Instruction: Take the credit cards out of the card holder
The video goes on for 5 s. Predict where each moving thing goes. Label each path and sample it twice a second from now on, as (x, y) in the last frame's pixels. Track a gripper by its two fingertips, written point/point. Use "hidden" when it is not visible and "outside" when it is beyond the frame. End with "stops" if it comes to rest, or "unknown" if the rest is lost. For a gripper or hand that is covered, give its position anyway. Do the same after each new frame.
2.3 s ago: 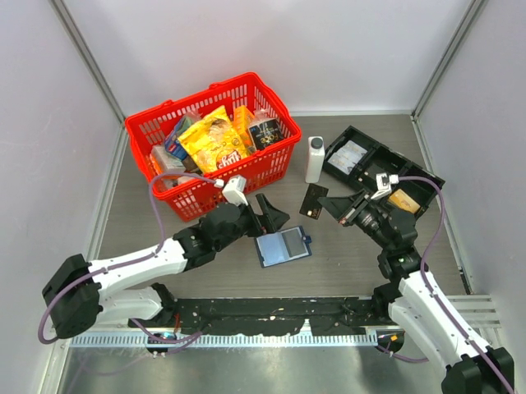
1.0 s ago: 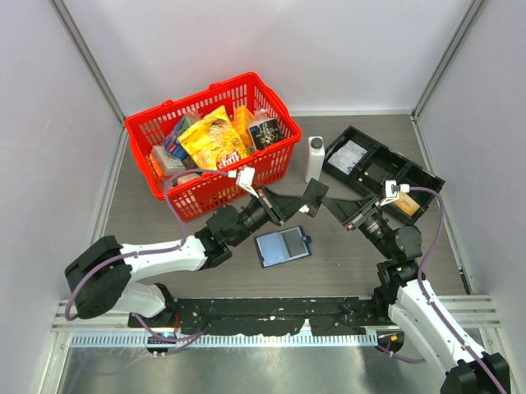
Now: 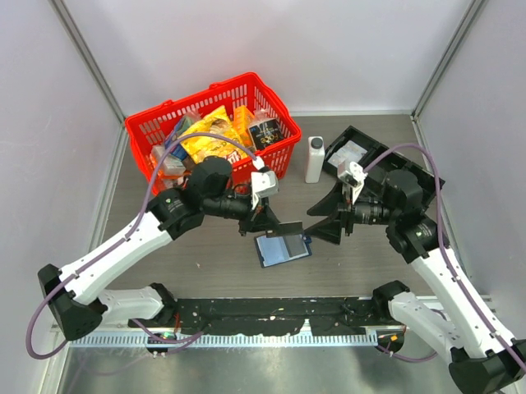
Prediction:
black credit card: (284, 229) (284, 234) (306, 200) (353, 177) (378, 171) (375, 172) (374, 174) stops
robot's left gripper: (281, 227)/(281, 227) (281, 234)/(281, 234) (242, 187)/(263, 212) (199, 169)/(232, 179) (192, 167)/(226, 175) (191, 165)/(224, 174) (193, 165)/(227, 175) (194, 166)/(228, 175) (194, 166)/(228, 175) (199, 168)/(232, 178) (215, 171)/(247, 177)
robot's right gripper: (304, 231)/(307, 212) (290, 235)/(290, 234) (309, 200)/(309, 200) (365, 178)/(366, 178) (377, 170)/(377, 170) (370, 175)/(376, 177) (381, 154)/(395, 158) (366, 175)/(372, 178) (368, 183)/(374, 186) (324, 180)/(339, 181) (282, 230)/(294, 227)

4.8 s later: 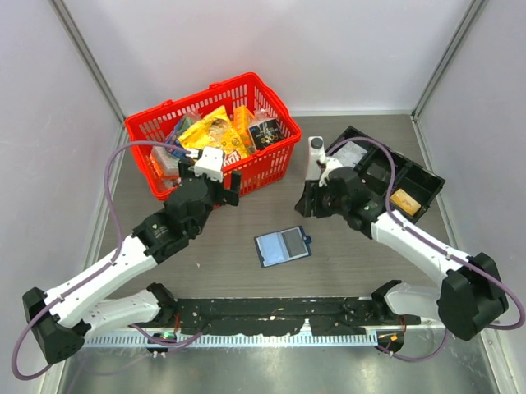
robot's left gripper: (206, 169)/(238, 177) (236, 189)/(267, 195) (258, 225)/(282, 229) (277, 242)/(286, 243) (275, 246)/(280, 245) (274, 245)/(278, 245) (274, 246)/(278, 245) (269, 248)/(273, 247) stops
robot's right gripper: (296, 208)/(310, 206) (283, 240)/(295, 237) (291, 239)/(304, 237) (297, 239)/(310, 237) (297, 240)/(311, 238) (296, 242)/(306, 240) (290, 242)/(299, 240) (283, 242)/(291, 240) (281, 243)/(292, 239) (289, 240)/(304, 236) (289, 242)/(302, 238)

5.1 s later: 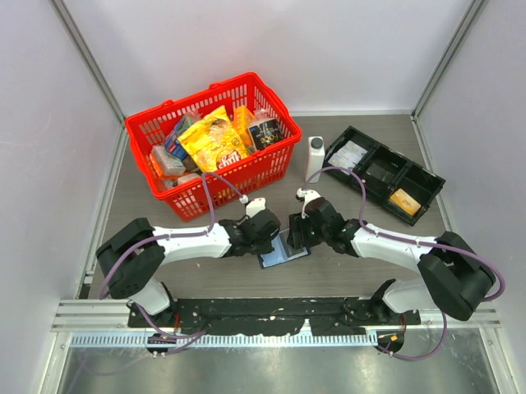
robot's right gripper: (288, 241)/(302, 237) (287, 240)/(302, 235) (288, 240)/(302, 235) (287, 239)/(300, 234) (281, 237)/(291, 233) (273, 241)/(281, 237) (271, 247)/(280, 244) (276, 240)/(286, 238) (282, 244)/(288, 244) (282, 245)/(284, 245) (287, 243)/(287, 243)

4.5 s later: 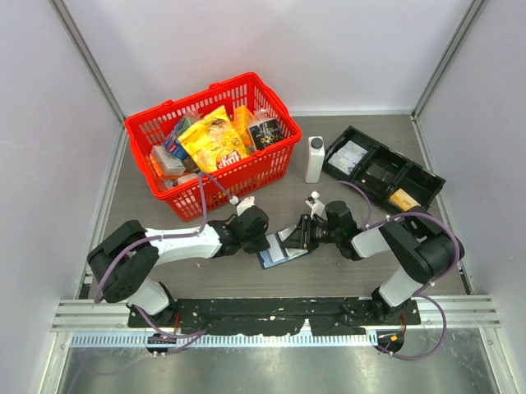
white credit card: (277, 247) (280, 246) (280, 245) (293, 227) (306, 208) hidden hidden hidden (272, 212) stops
robot's left gripper: (268, 245)/(268, 245) (268, 245)/(268, 245) (269, 245)/(269, 245) (269, 245)/(269, 245) (261, 228)/(269, 227) (199, 166)/(225, 159) (213, 180)/(235, 170) (248, 191)/(268, 178) (260, 207)/(273, 197) (267, 207)/(269, 205) (260, 202)/(260, 202)
robot's right gripper: (282, 245)/(284, 245) (287, 242)/(288, 243) (287, 243)/(290, 244) (294, 239)/(294, 239) (309, 209)/(310, 209) (339, 171)/(339, 171) (322, 178)/(323, 178) (283, 204)/(283, 203) (277, 214)/(277, 213) (276, 218)/(277, 217) (270, 232)/(287, 206)

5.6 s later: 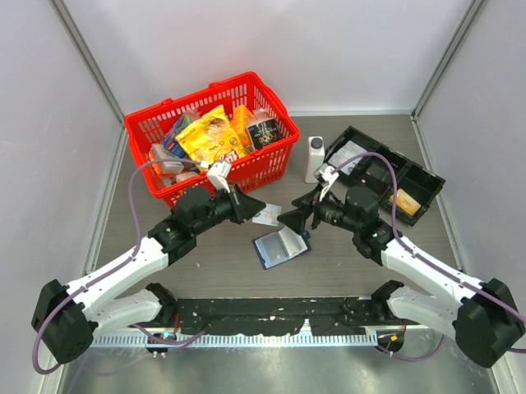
white credit card: (267, 214) (271, 213) (276, 206) (278, 207) (280, 212) (280, 225) (275, 225) (270, 224) (270, 208) (270, 193) (268, 191)
robot's left gripper: (265, 204)/(265, 204) (268, 202)/(268, 202) (269, 195)/(269, 195) (266, 201)/(270, 201) (264, 199)/(280, 216) (280, 222)/(283, 235) (285, 233)/(285, 233) (274, 223)/(274, 223) (268, 194)/(268, 194) (269, 187)/(269, 187) (266, 185)/(266, 185)
robot's right gripper: (278, 217)/(292, 202) (280, 218)/(282, 208) (280, 212)/(281, 207) (280, 211)/(280, 211) (279, 219)/(279, 218) (282, 231)/(282, 230) (281, 238)/(281, 237) (279, 235)/(281, 223) (280, 216)/(281, 208) (277, 207)/(278, 205) (276, 204)/(277, 202)

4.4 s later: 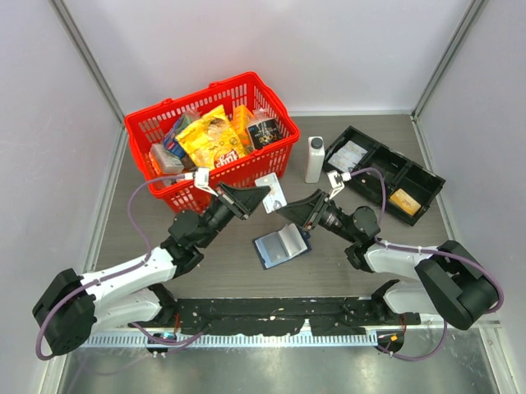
white credit card: (270, 193) (268, 191) (266, 189) (265, 188) (264, 187) (267, 188) (282, 165) (349, 138) (354, 147) (348, 154) (348, 155)
robot's left gripper: (269, 187)/(269, 187) (266, 186)/(266, 186) (264, 183)/(264, 183) (263, 181)/(263, 181) (261, 182)/(261, 182) (262, 184)/(263, 183) (225, 169)/(243, 168) (209, 181)/(236, 186) (193, 186)/(222, 191) stops
robot's right gripper: (277, 208)/(278, 206) (276, 204)/(277, 202) (276, 206)/(276, 204) (275, 202)/(275, 200) (274, 200)/(274, 198) (273, 195)/(273, 195) (292, 174)/(292, 174) (352, 144)/(352, 144) (360, 153)/(360, 153) (350, 158)/(351, 157) (344, 161)/(352, 159)

